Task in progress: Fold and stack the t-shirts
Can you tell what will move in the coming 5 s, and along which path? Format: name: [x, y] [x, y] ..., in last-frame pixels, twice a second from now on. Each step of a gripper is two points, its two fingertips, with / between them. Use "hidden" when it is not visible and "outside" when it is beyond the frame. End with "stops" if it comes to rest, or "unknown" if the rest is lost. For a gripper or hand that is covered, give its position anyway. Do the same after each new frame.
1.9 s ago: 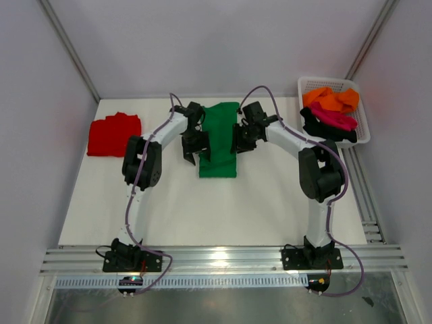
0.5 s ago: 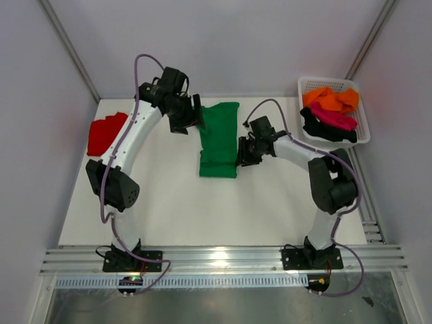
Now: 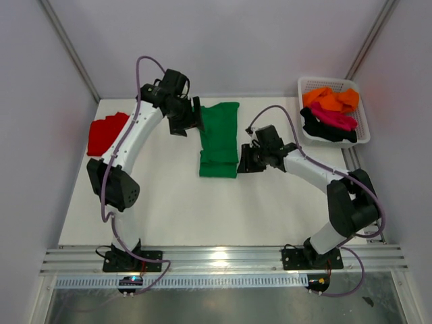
robot's left gripper: [188, 135]/[204, 131] [187, 139]/[203, 135] [184, 142]/[200, 139] [183, 142]/[199, 138] [184, 142]/[201, 138] [182, 140]/[199, 137] [182, 141]/[198, 138] [182, 145]/[199, 141] stops
robot's right gripper: [238, 171]/[243, 171] [236, 176]/[242, 175] [229, 158]/[235, 157] [235, 168]/[241, 167] [237, 168]/[242, 168] [235, 166]/[241, 165] [231, 155]/[237, 154] [230, 152]/[235, 151] stops

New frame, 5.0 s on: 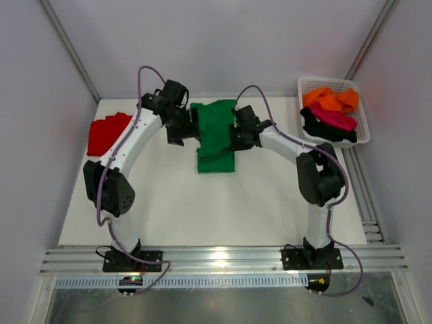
green t-shirt: [215, 135] [215, 135] [215, 135] [215, 135] [215, 135] [215, 135] [215, 135] [215, 135] [216, 137] [217, 142] [219, 153]
robot's left gripper: [185, 144]/[201, 141] [183, 146]/[199, 143] [183, 149]/[199, 145] [183, 156]/[199, 152] [186, 158]/[202, 154] [187, 152]/[203, 147] [180, 144]/[196, 140] [155, 130]/[173, 125] [151, 132]/[169, 127] stops
robot's right gripper: [231, 150]/[237, 149] [229, 152]/[235, 151] [226, 146]/[232, 145] [224, 134]/[229, 133] [232, 132]/[238, 131] [241, 124]/[248, 123] [231, 138]/[237, 137] [207, 152]/[212, 152] [213, 172]/[218, 171] [219, 180]/[225, 180] [216, 191]/[222, 191]

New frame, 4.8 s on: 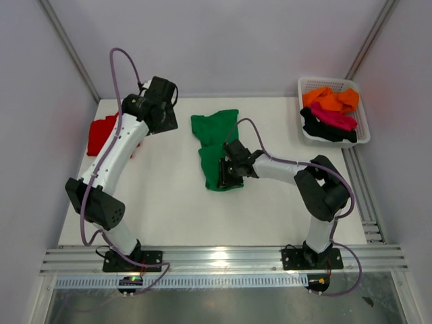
green t-shirt: [219, 149] [219, 160] [219, 167] stops
robot's left gripper: [150, 132]/[169, 128] [152, 131]/[170, 126] [154, 133]/[172, 129] [156, 138]/[174, 134] [162, 142]/[179, 139] [162, 140]/[179, 136] [161, 139]/[178, 136] [160, 138]/[177, 134] [158, 137]/[175, 134] [155, 136]/[173, 133] [158, 146]/[175, 143]
robot's right gripper: [218, 187]/[224, 187] [215, 204]/[221, 204] [215, 198]/[222, 198] [225, 199]/[235, 198] [233, 206]/[248, 208] [234, 214]/[247, 219] [230, 209]/[243, 214] [237, 201]/[252, 206] [237, 201]/[252, 207] [233, 200]/[242, 203] [236, 203]/[237, 203]

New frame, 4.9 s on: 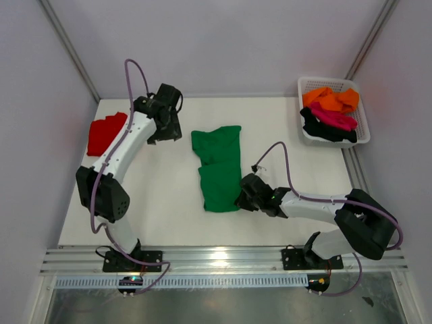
green t-shirt: [219, 167] [219, 167] [219, 167] [218, 167] [217, 166] [217, 165] [217, 163] [217, 153] [217, 137] [217, 129] [216, 128]
robot's left gripper: [157, 143]/[174, 140] [170, 202]/[184, 194] [181, 205]/[192, 194] [198, 198]/[209, 188] [201, 199]/[211, 191] [201, 199]/[204, 197] [204, 197]/[204, 197] [209, 182]/[209, 182] [212, 150]/[212, 149] [206, 124]/[206, 124] [206, 127]/[206, 127]
robot's right gripper: [236, 203]/[237, 203] [234, 202]/[234, 203] [233, 203]/[234, 203] [232, 202]/[233, 203] [230, 201]/[231, 201] [230, 201]/[231, 201] [232, 199]/[232, 199] [237, 184]/[238, 184] [243, 145]/[243, 145] [238, 113]/[239, 113] [238, 117]/[238, 118]

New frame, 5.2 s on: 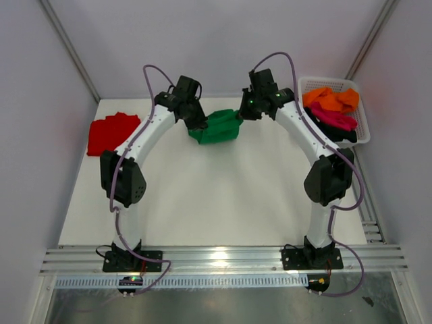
green t-shirt: [216, 128] [221, 135] [227, 144] [228, 164] [234, 174] [236, 176] stops
robot's left gripper: [206, 128]/[207, 128] [208, 141]/[209, 141] [210, 146]/[211, 146] [199, 171]/[202, 170] [180, 175]/[188, 172] [181, 172]/[188, 169] [181, 158]/[189, 155] [176, 155]/[184, 152] [182, 141]/[190, 137] [180, 134]/[189, 130] [176, 133]/[186, 129]
robot's right gripper: [239, 117]/[240, 117] [245, 142]/[246, 142] [251, 151]/[251, 151] [253, 176]/[253, 176] [263, 183]/[269, 185] [260, 181]/[265, 182] [239, 160]/[244, 160] [224, 139]/[228, 139] [223, 146]/[227, 147] [232, 146]/[237, 146] [240, 145]/[245, 145]

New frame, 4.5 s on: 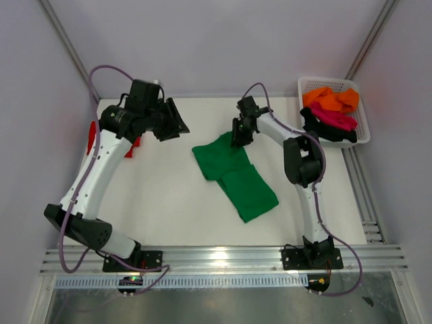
green t-shirt: [236, 176] [238, 175] [240, 175] [243, 174] [243, 174] [245, 174] [250, 173] [254, 172] stops
robot's left gripper: [180, 134]/[189, 130] [176, 133]/[186, 129] [176, 134]/[186, 129] [179, 139]/[188, 134] [179, 139]/[188, 134] [179, 138]/[188, 134] [177, 138]/[186, 133] [176, 139]/[185, 134] [176, 147]/[188, 141] stops
robot's right gripper: [232, 146]/[237, 146] [240, 145]/[245, 145] [257, 145]/[262, 146] [239, 123]/[244, 123] [229, 149]/[234, 149] [230, 146]/[235, 146] [239, 144]/[245, 145] [254, 144]/[259, 145] [251, 136]/[257, 138] [250, 144]/[255, 145] [246, 170]/[251, 171]

